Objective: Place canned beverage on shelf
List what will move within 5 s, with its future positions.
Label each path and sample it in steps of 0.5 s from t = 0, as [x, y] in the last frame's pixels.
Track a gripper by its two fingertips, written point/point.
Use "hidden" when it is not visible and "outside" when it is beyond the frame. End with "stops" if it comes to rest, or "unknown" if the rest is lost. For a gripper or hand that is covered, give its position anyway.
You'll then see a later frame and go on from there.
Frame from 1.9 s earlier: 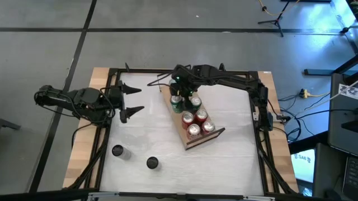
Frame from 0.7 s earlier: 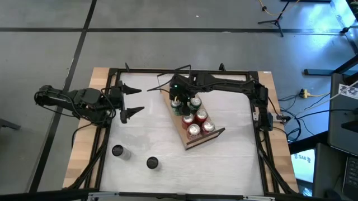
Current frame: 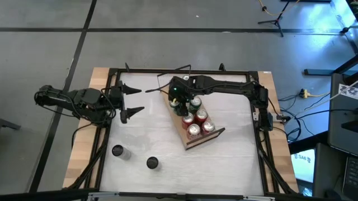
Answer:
robot's left gripper: [142, 91]/[145, 107] [147, 94]/[149, 110] [157, 101]/[161, 116] [163, 99]/[170, 112] [171, 102]/[176, 114] [173, 100]/[179, 112] stops
robot's right gripper: [174, 109]/[175, 98] [174, 109]/[175, 98] [174, 109]/[175, 98] [174, 109]/[175, 98] [174, 109]/[175, 98] [174, 109]/[174, 98] [173, 108]/[173, 97] [173, 108]/[173, 97] [173, 109]/[173, 97] [177, 107]/[177, 94] [186, 104]/[187, 90]

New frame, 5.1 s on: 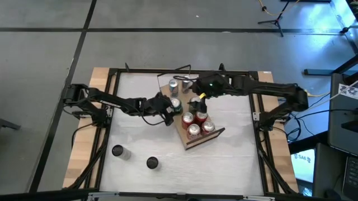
robot's left gripper: [175, 103]/[179, 111] [177, 105]/[181, 113] [178, 105]/[182, 114] [178, 105]/[182, 114] [178, 106]/[182, 115] [178, 105]/[182, 114] [178, 105]/[182, 116] [178, 104]/[182, 116] [177, 105]/[182, 116] [173, 105]/[178, 117] [172, 109]/[175, 122]

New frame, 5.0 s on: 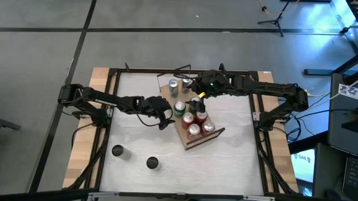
robot's left gripper: [172, 109]/[175, 122] [175, 111]/[177, 123] [176, 110]/[179, 123] [169, 104]/[171, 117] [160, 99]/[161, 112] [155, 97]/[158, 110] stops
robot's right gripper: [185, 102]/[187, 88] [185, 102]/[187, 88] [185, 102]/[187, 88] [185, 102]/[187, 88] [179, 116]/[177, 102] [174, 153]/[167, 135] [159, 175]/[153, 157] [153, 172]/[148, 156] stops

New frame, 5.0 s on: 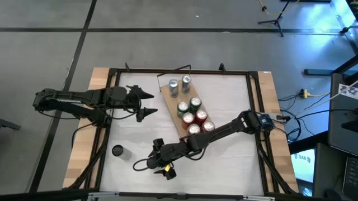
grey bottle with black cap: [154, 164] [153, 163] [152, 162] [162, 142] [175, 117] [188, 93] [200, 82] [215, 81] [203, 82] [196, 86] [192, 90]
robot's left gripper: [154, 97]/[158, 109] [154, 98]/[157, 110] [153, 96]/[157, 108] [151, 92]/[157, 104] [143, 84]/[148, 97] stops
robot's right gripper: [153, 172]/[148, 156] [152, 169]/[149, 155] [151, 165]/[149, 154] [151, 161]/[150, 149] [161, 138]/[162, 125] [182, 97]/[188, 85] [191, 84]/[198, 74] [212, 81]/[220, 72] [202, 80]/[206, 72] [193, 83]/[197, 77] [189, 90]/[193, 82]

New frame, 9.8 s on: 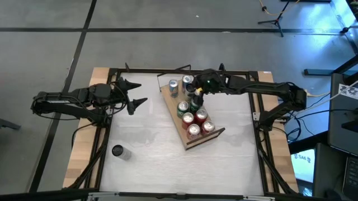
robot's right gripper: [188, 94]/[192, 82] [188, 93]/[192, 83] [188, 92]/[192, 84] [187, 92]/[192, 84] [187, 93]/[192, 84] [187, 92]/[193, 84] [187, 92]/[193, 84] [187, 92]/[193, 83] [187, 92]/[193, 83] [186, 93]/[194, 81] [201, 88]/[209, 76]

